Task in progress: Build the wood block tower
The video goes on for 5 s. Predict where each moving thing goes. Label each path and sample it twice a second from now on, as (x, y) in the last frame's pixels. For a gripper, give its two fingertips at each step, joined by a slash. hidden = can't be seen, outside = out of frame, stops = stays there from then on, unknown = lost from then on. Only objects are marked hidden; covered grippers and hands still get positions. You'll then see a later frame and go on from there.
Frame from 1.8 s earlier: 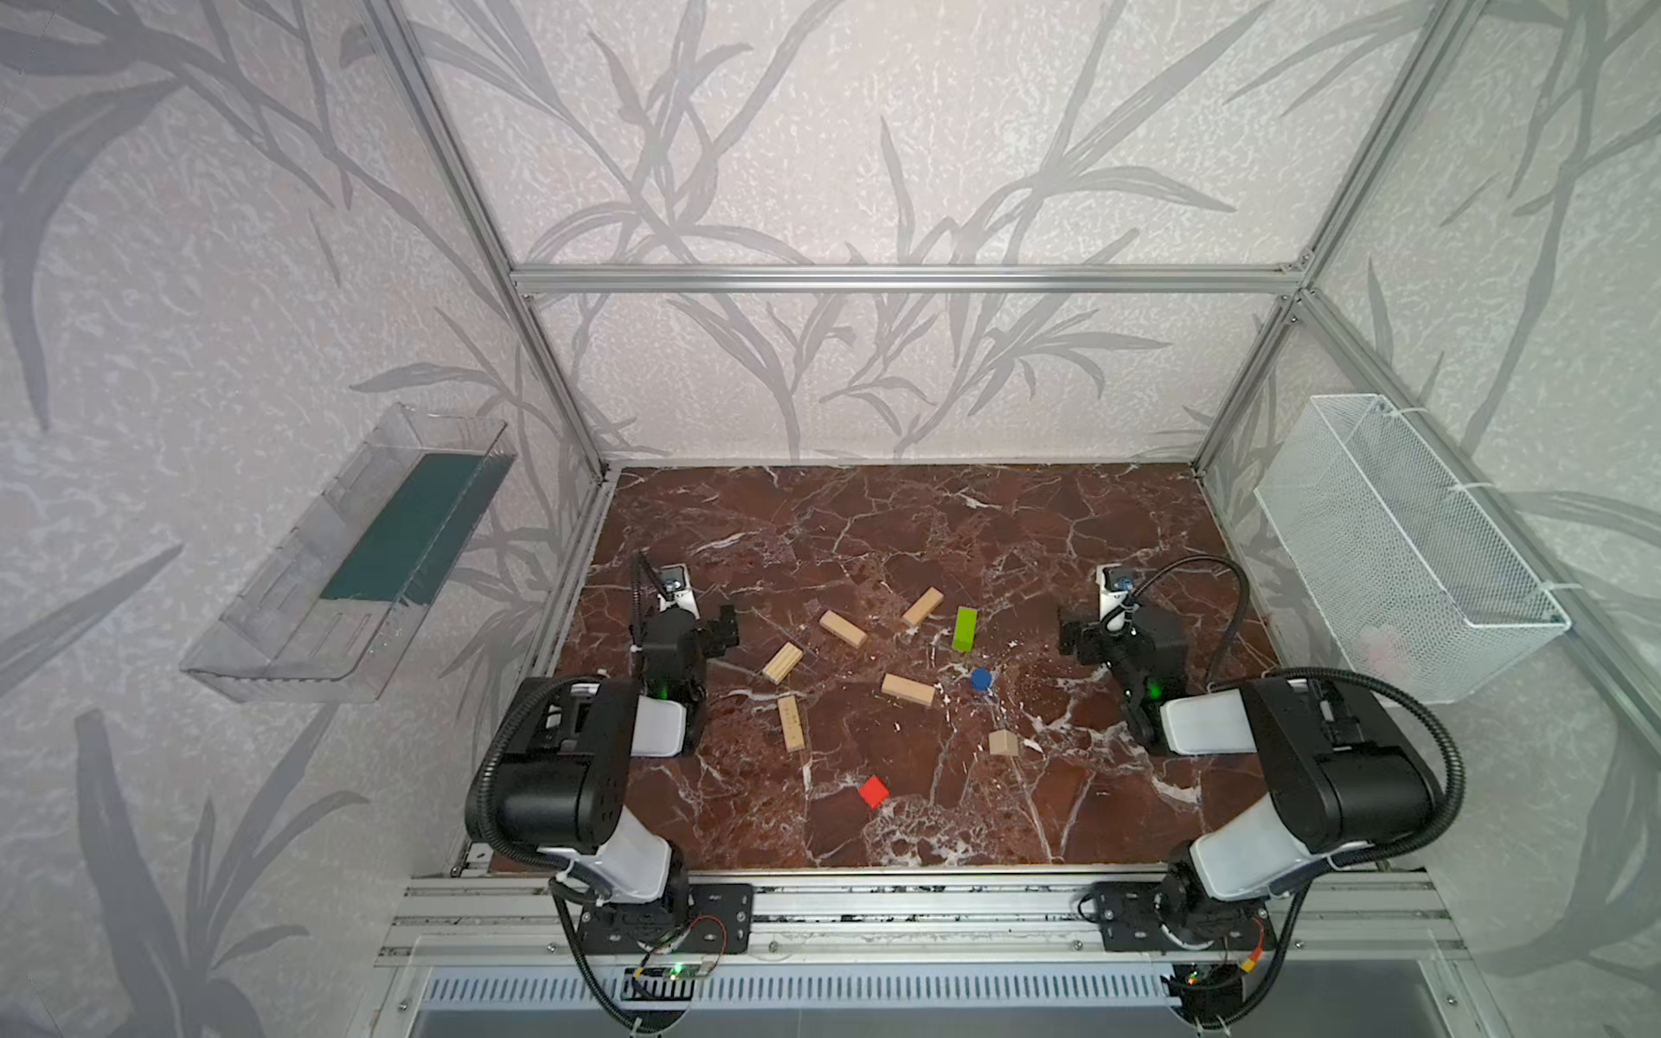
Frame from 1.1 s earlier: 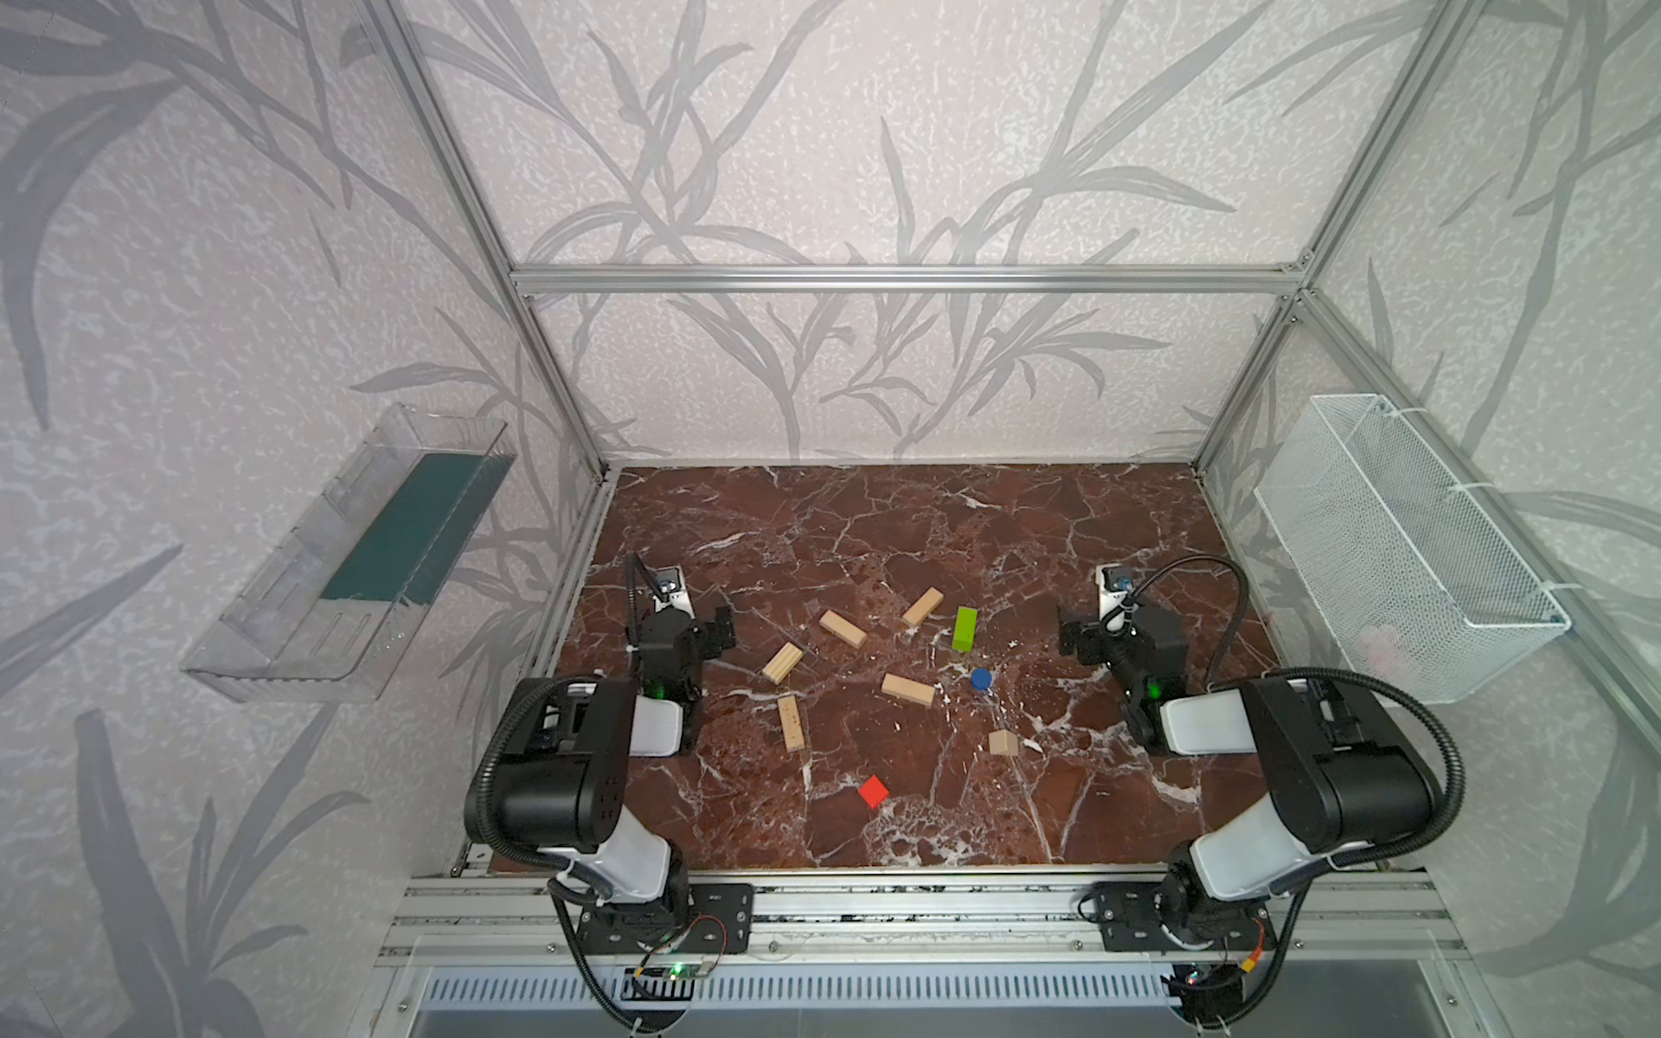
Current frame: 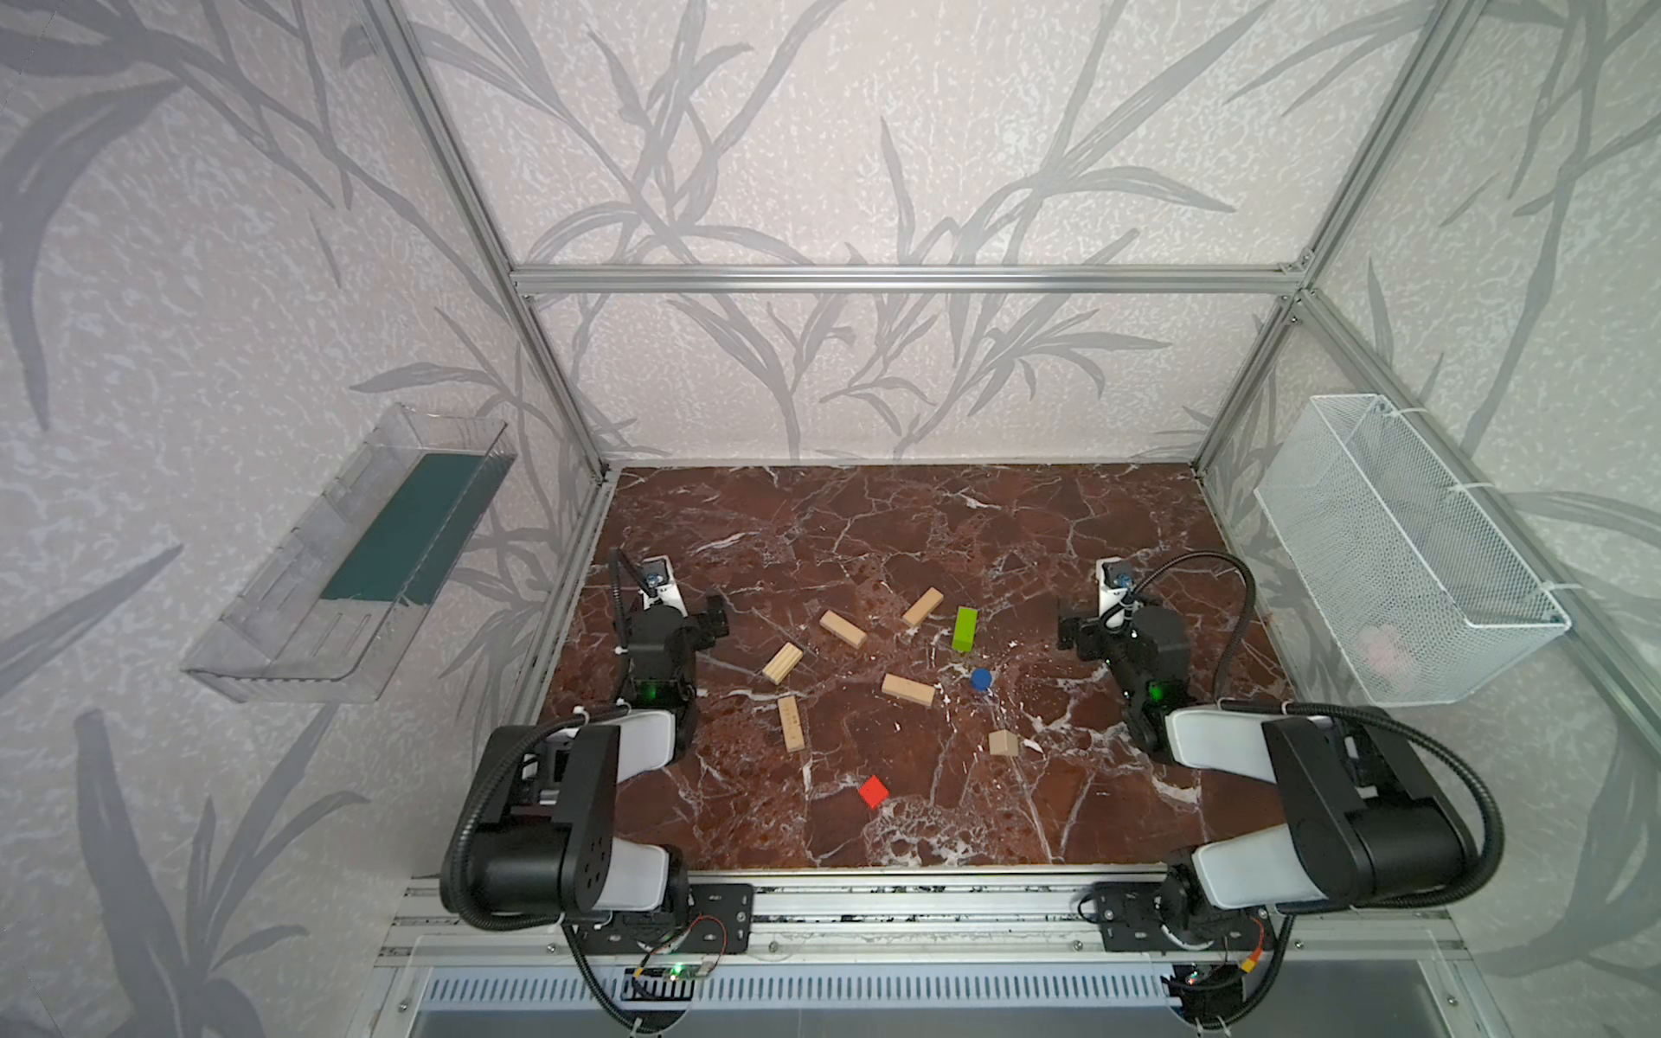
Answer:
robot's left gripper: (639, 598)/(705, 585) (625, 589)/(690, 565) (643, 628)/(696, 589) (717, 645)/(772, 611) (787, 650)/(845, 625) (822, 648)/(871, 630) (827, 636)/(868, 620) (826, 637)/(863, 623) (831, 632)/(858, 622) (838, 633)/(855, 627) (838, 647)/(850, 645)
robot's right gripper: (1061, 598)/(1124, 589) (1089, 570)/(1155, 581) (1076, 609)/(1133, 629) (1011, 636)/(1068, 640) (961, 696)/(1016, 671) (942, 700)/(994, 666) stops

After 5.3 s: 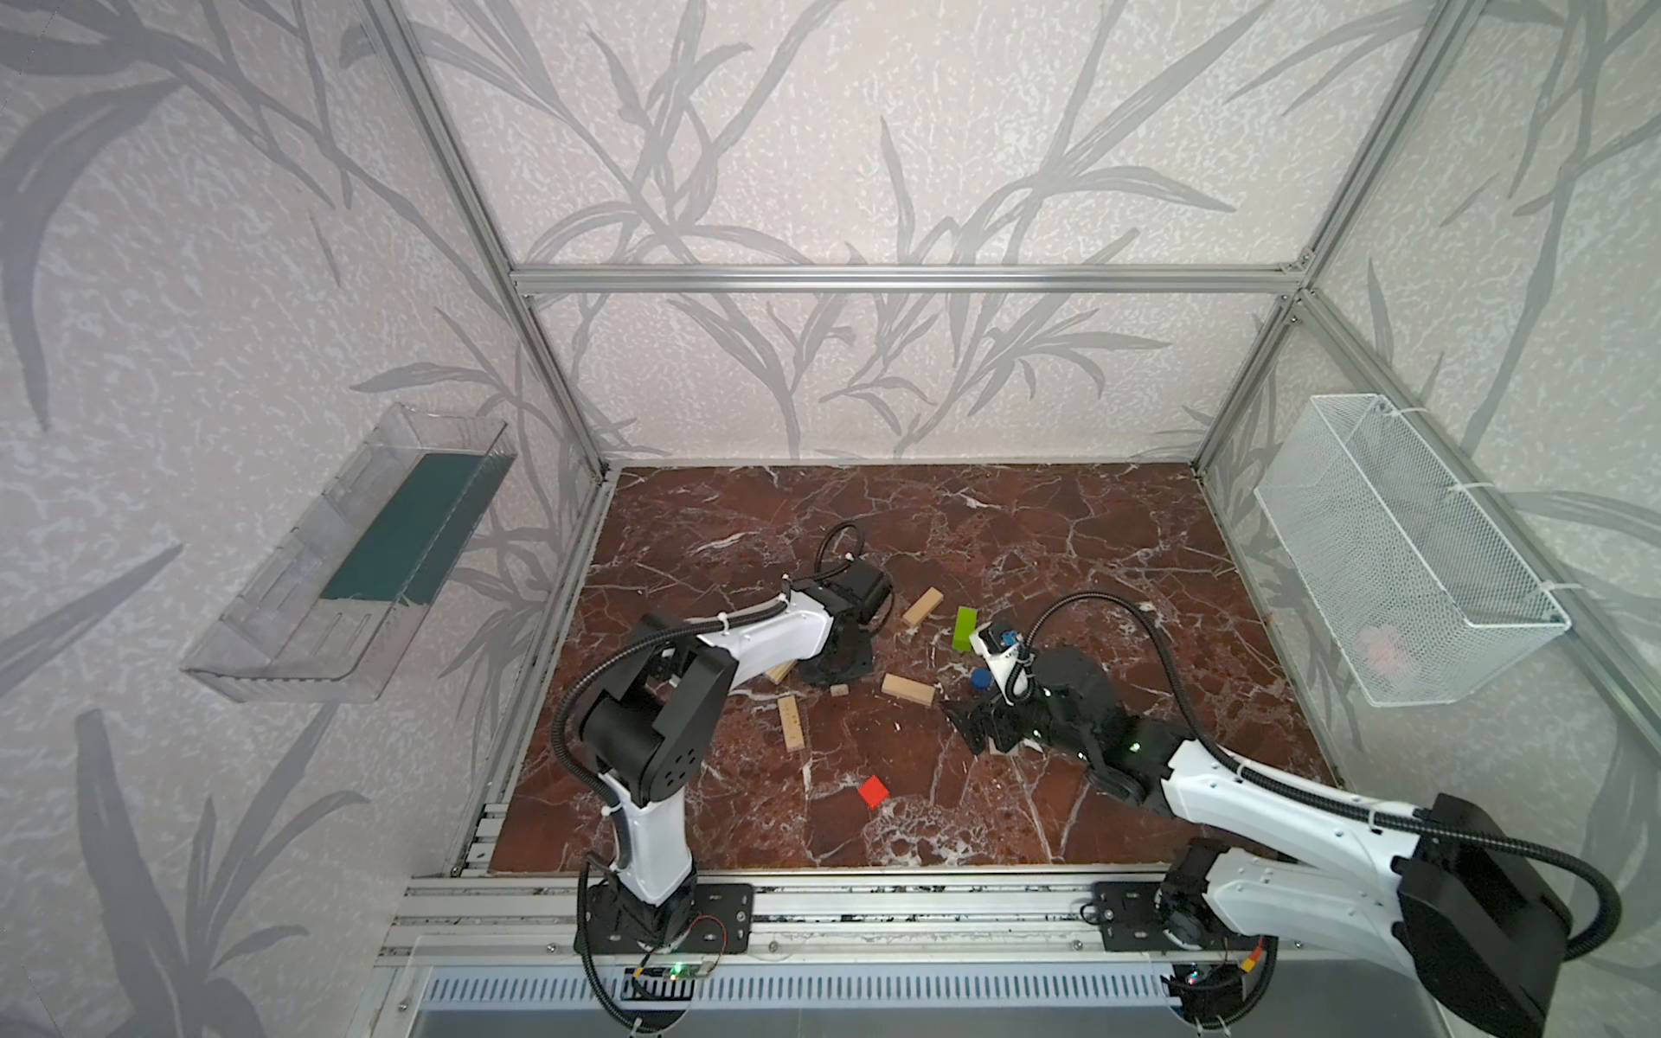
long plain wooden block: (838, 670) (849, 702) (856, 714) stops
robot's left gripper: (836, 675)/(848, 674) (847, 708)/(859, 708) (855, 719)/(867, 720) (856, 721)/(868, 722) (854, 721)/(870, 722) (851, 721)/(873, 722) (849, 700)/(884, 702) (818, 698)/(868, 700) (803, 702)/(858, 704) (789, 705)/(845, 704) (787, 705)/(843, 704)
robot's right gripper: (941, 705)/(990, 665) (940, 705)/(989, 665) (941, 706)/(990, 665) (941, 704)/(990, 664) (942, 706)/(991, 665) (942, 705)/(991, 664) (943, 705)/(992, 665) (922, 687)/(967, 658) (893, 697)/(932, 676) stops

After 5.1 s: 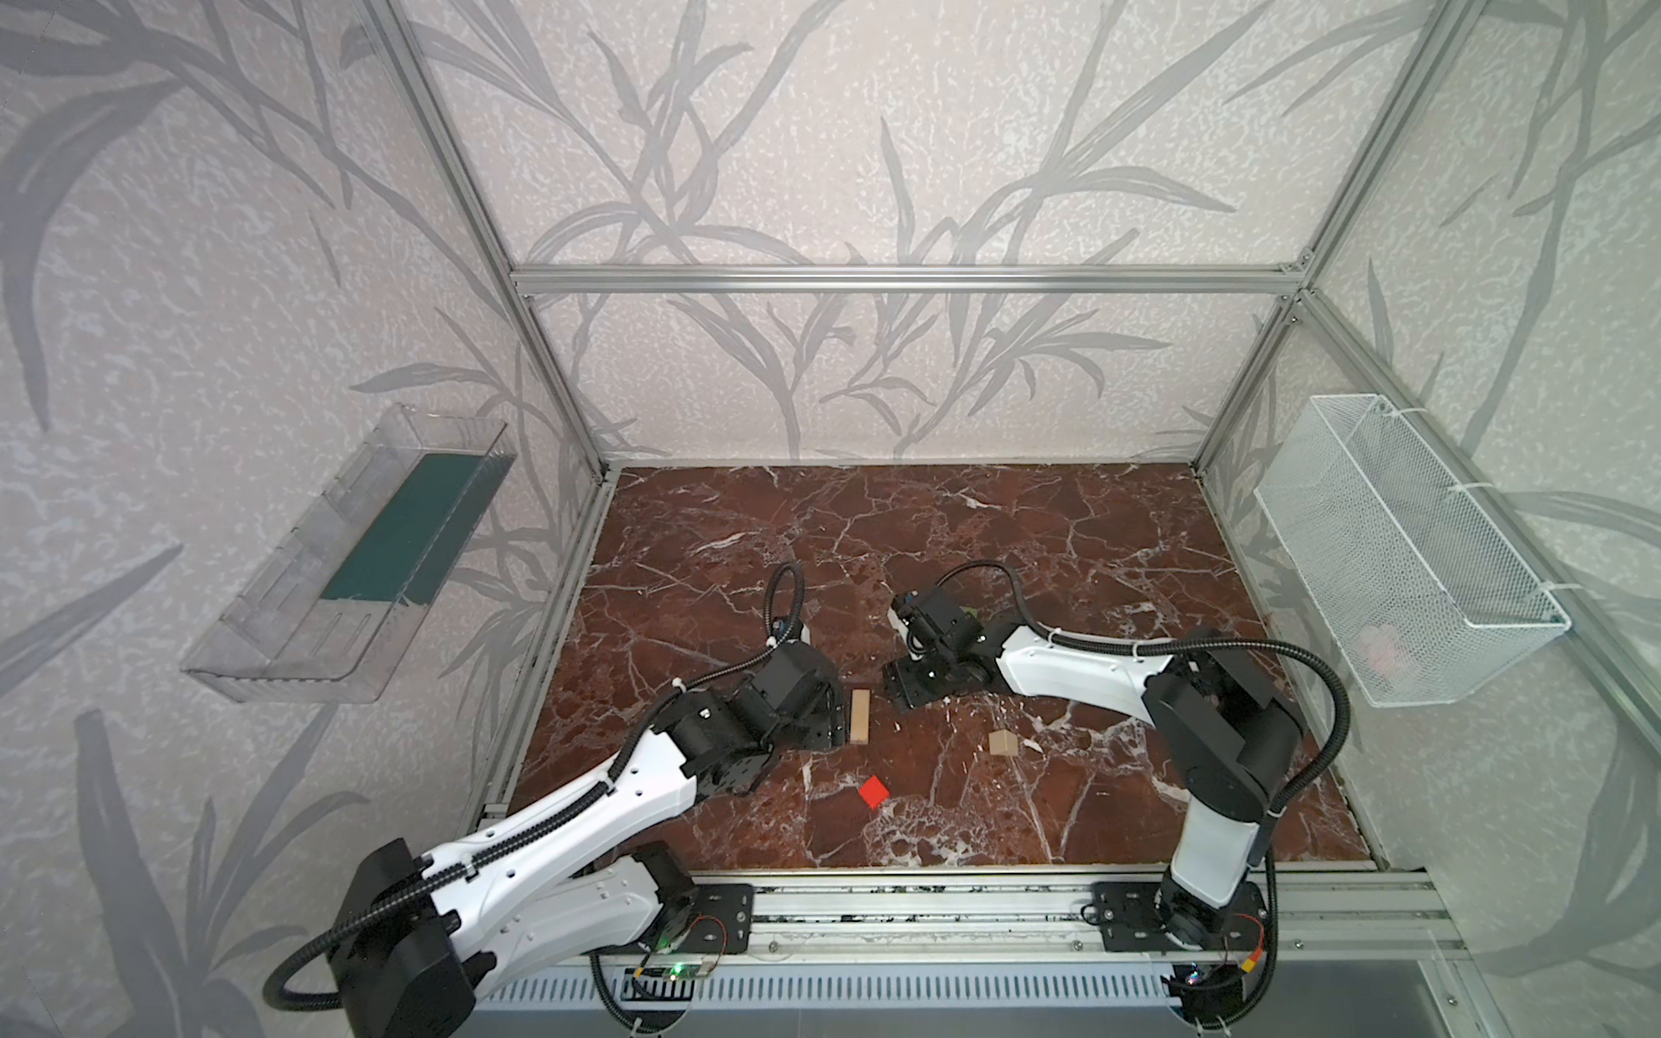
robot's right gripper: (883, 692)/(923, 678) (895, 707)/(927, 696) (884, 718)/(913, 710) (894, 688)/(919, 685) (893, 701)/(910, 698) (895, 713)/(906, 711) (894, 721)/(901, 720) (894, 724)/(903, 725) (908, 743)/(919, 743) (908, 753)/(916, 752) (893, 754)/(899, 752)

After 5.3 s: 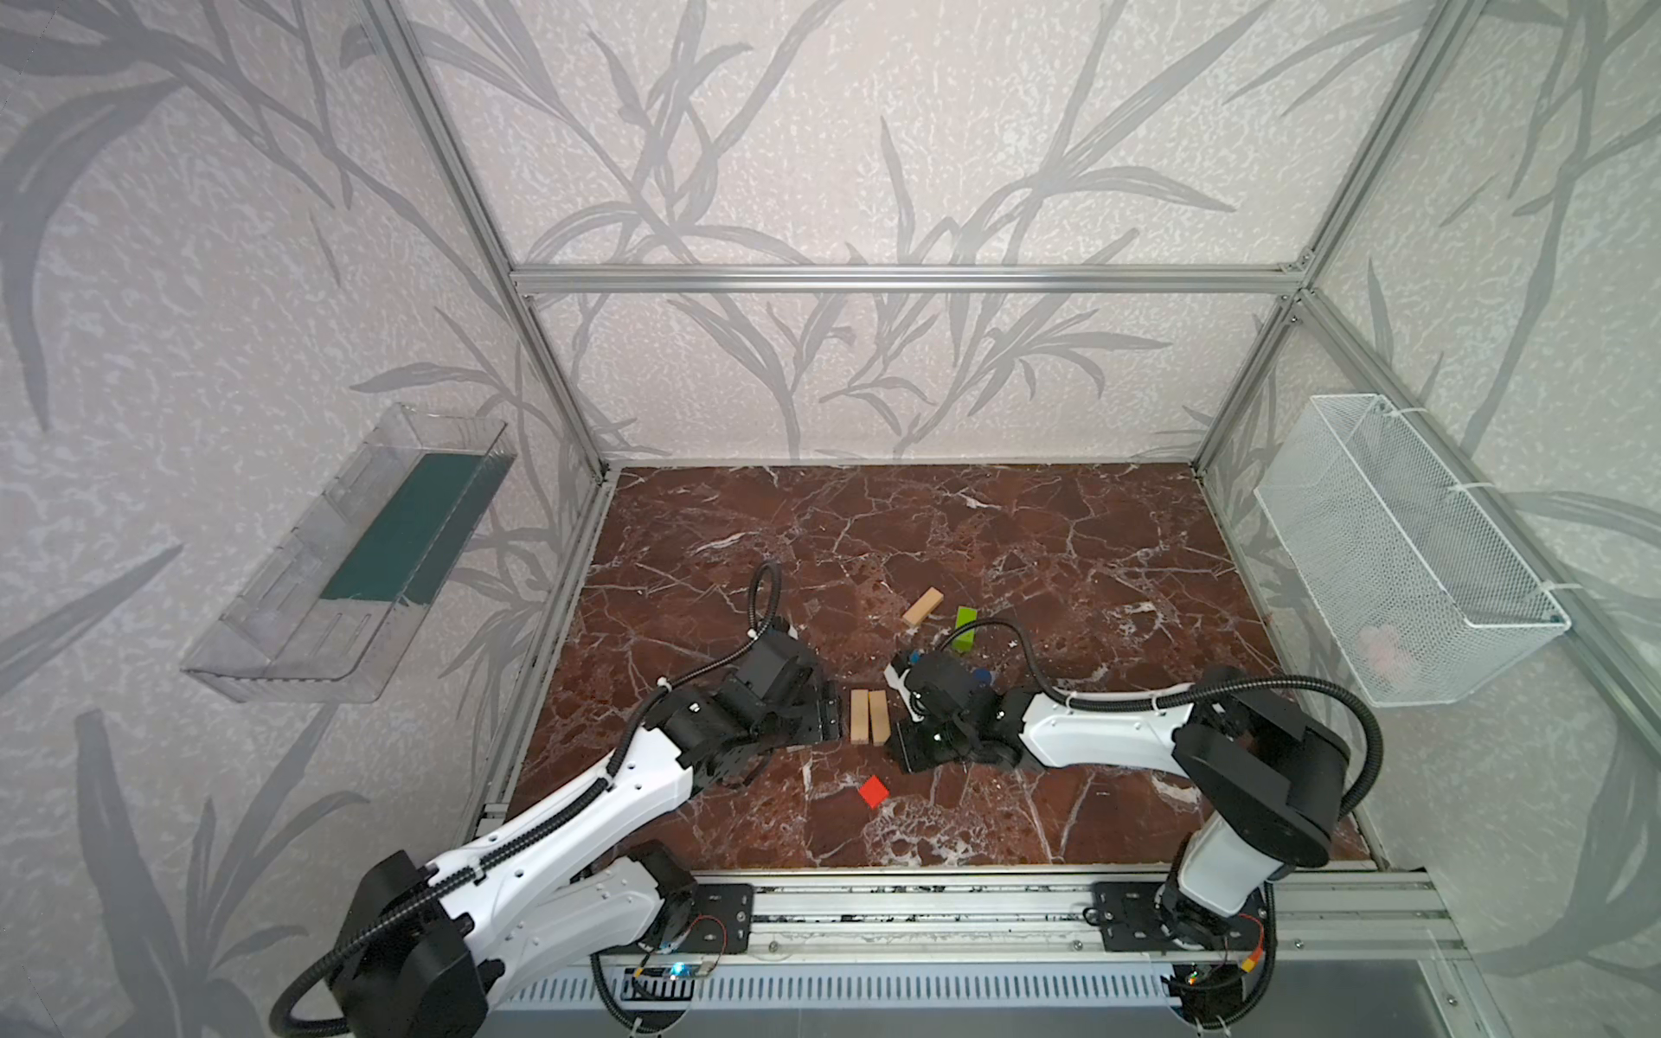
robot's left gripper: (782, 712)/(840, 705) (784, 708)/(842, 702) (787, 711)/(845, 704) (786, 710)/(843, 703) (785, 709)/(843, 702) (785, 709)/(842, 703) (783, 710)/(840, 704) (782, 710)/(840, 703) (782, 710)/(840, 703) (777, 720)/(834, 715) (766, 742)/(816, 733)
robot's right gripper: (883, 753)/(889, 751) (886, 744)/(892, 742) (895, 740)/(900, 739) (892, 741)/(896, 740) (886, 739)/(890, 738) (887, 740)/(890, 739) (883, 753)/(887, 752) (883, 751)/(885, 750) (881, 750)/(884, 749) (911, 714)/(928, 706) (922, 721)/(951, 698)

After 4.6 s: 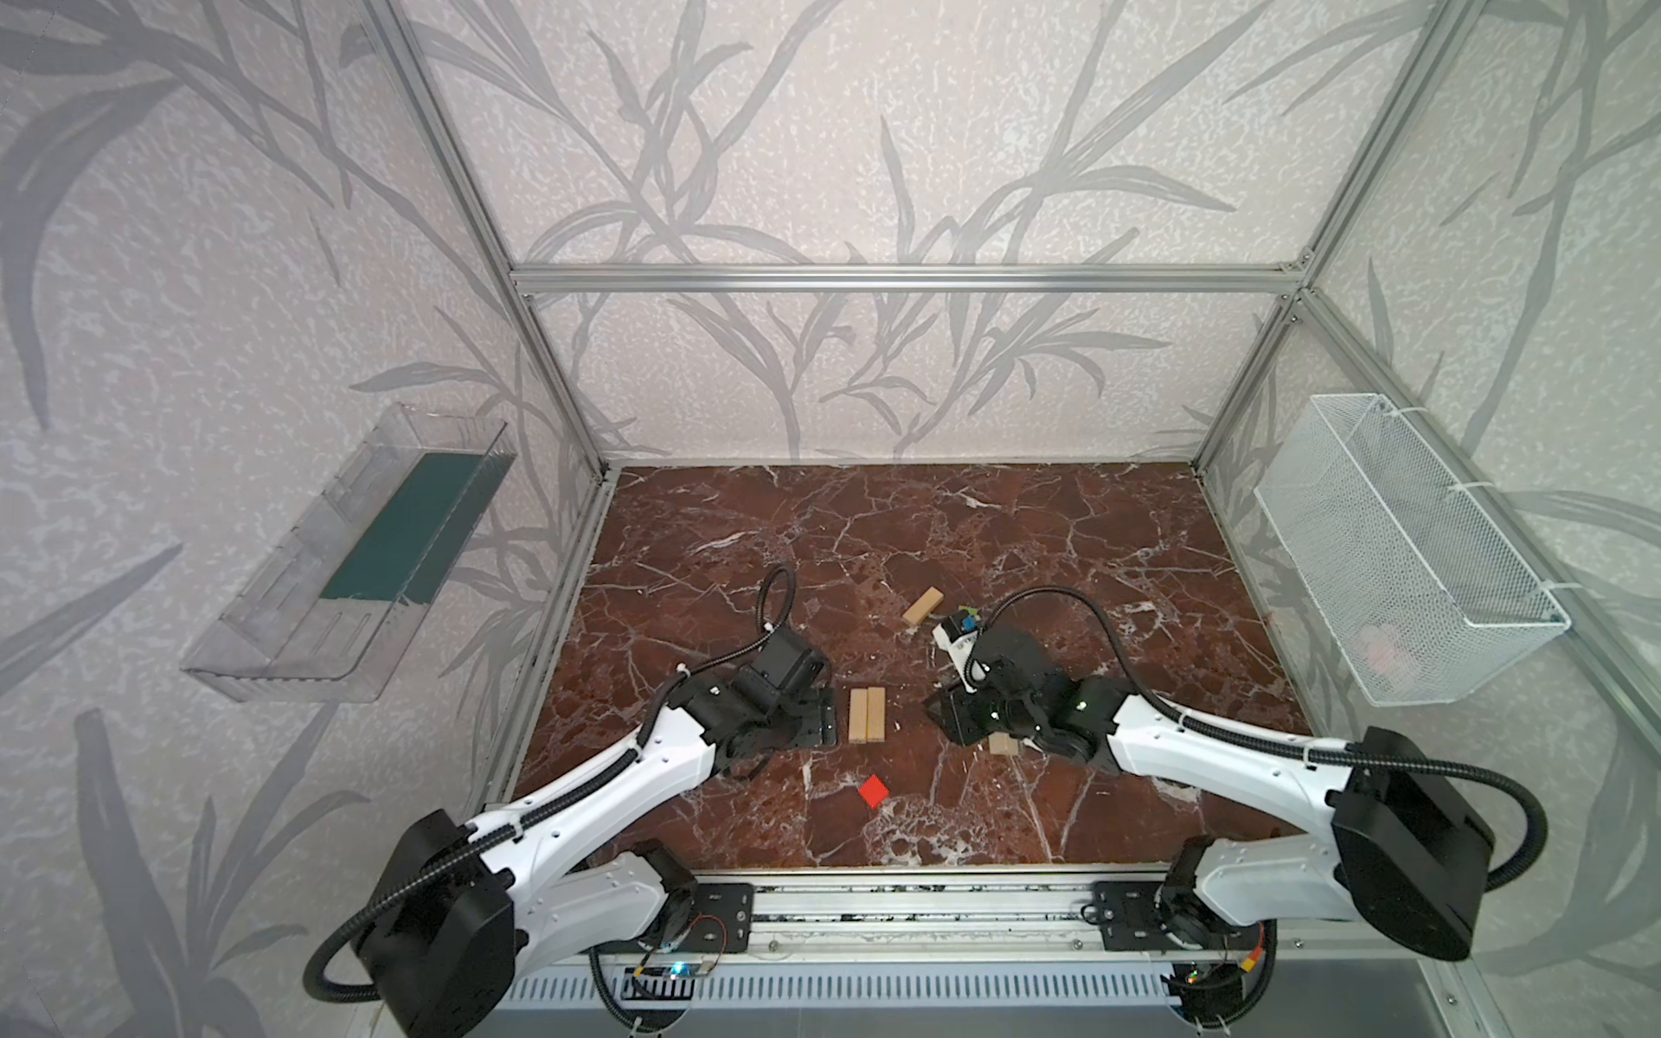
robot's left gripper: (775, 724)/(831, 717) (767, 745)/(813, 736) (774, 735)/(809, 726) (781, 729)/(806, 723) (789, 727)/(803, 723) (801, 708)/(814, 706) (831, 699)/(844, 699) (859, 699)/(872, 701) (860, 704)/(872, 704) (860, 712)/(872, 713) (855, 716)/(867, 717)
robot's right gripper: (921, 711)/(941, 701) (920, 724)/(949, 698) (915, 720)/(946, 690) stops

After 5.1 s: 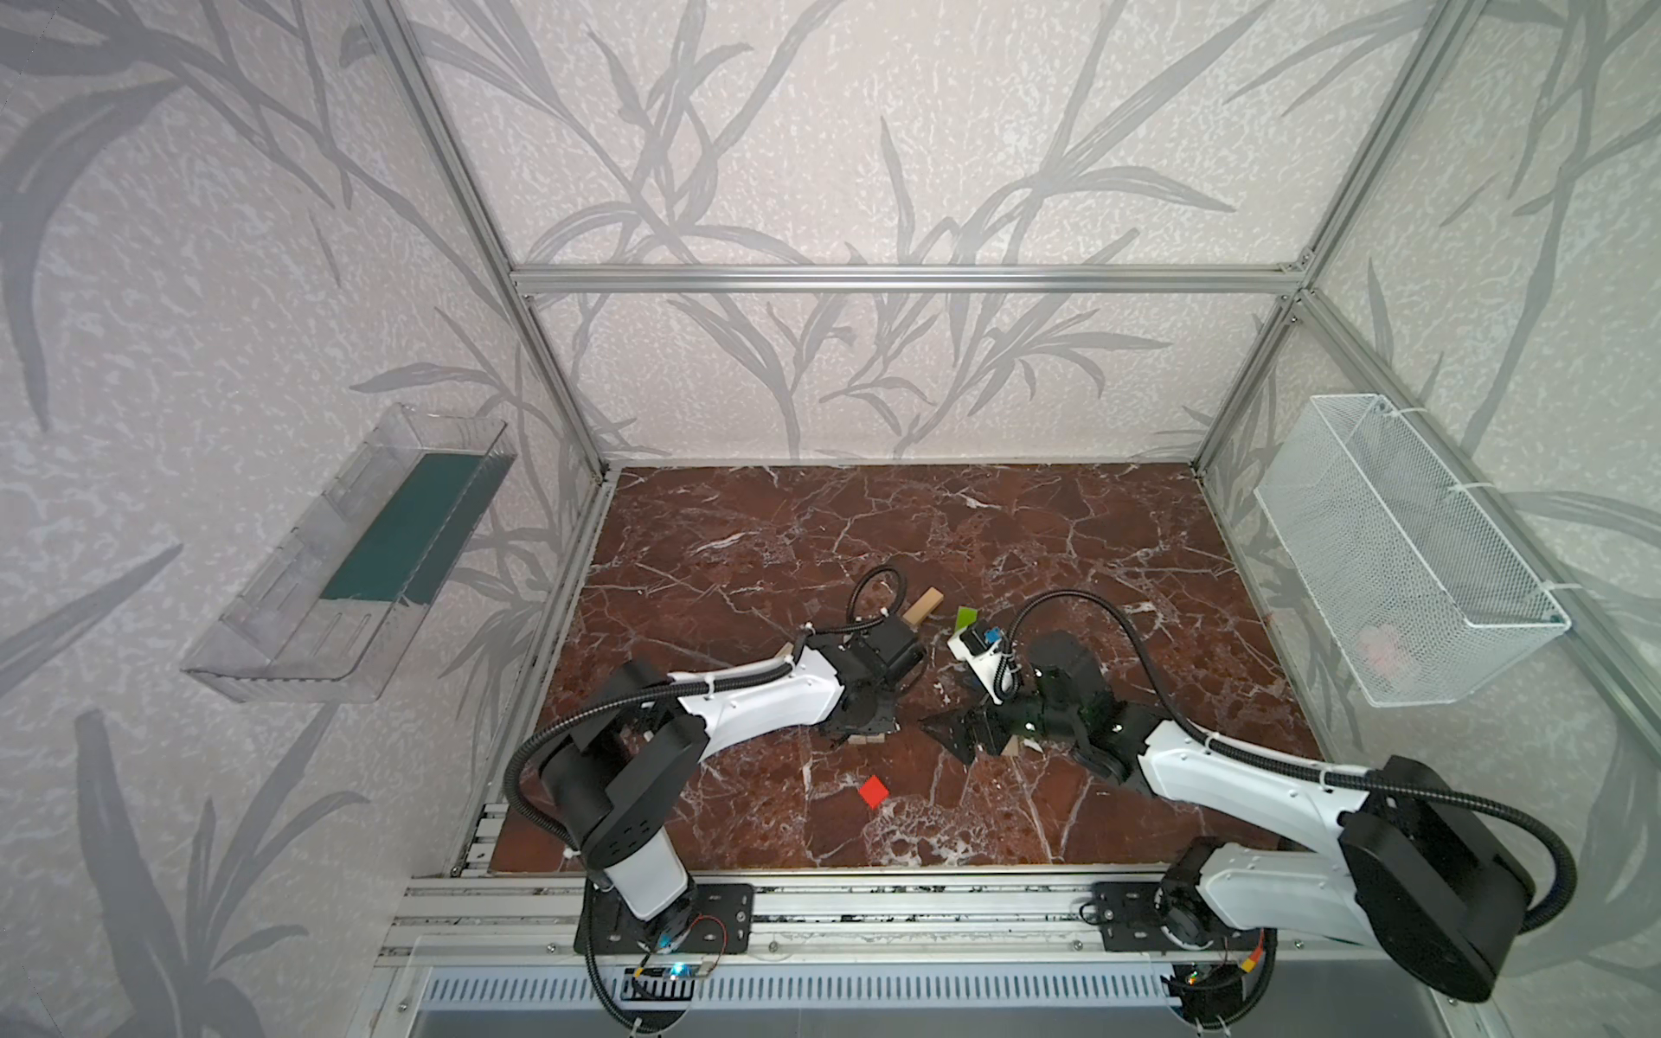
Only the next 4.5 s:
robot's left gripper: (855, 716)/(867, 716) (856, 714)/(868, 715) (856, 714)/(868, 715) (851, 714)/(871, 715) (849, 712)/(871, 713) (850, 712)/(870, 712) (844, 694)/(876, 694) (799, 655)/(857, 652) (781, 669)/(845, 665) (800, 662)/(861, 662)
robot's right gripper: (920, 724)/(954, 682) (920, 724)/(955, 682) (921, 724)/(955, 683) (921, 725)/(956, 683) (921, 725)/(956, 683) (921, 724)/(956, 683) (931, 705)/(973, 674) (934, 655)/(989, 643) (908, 618)/(963, 617) (887, 611)/(935, 616)

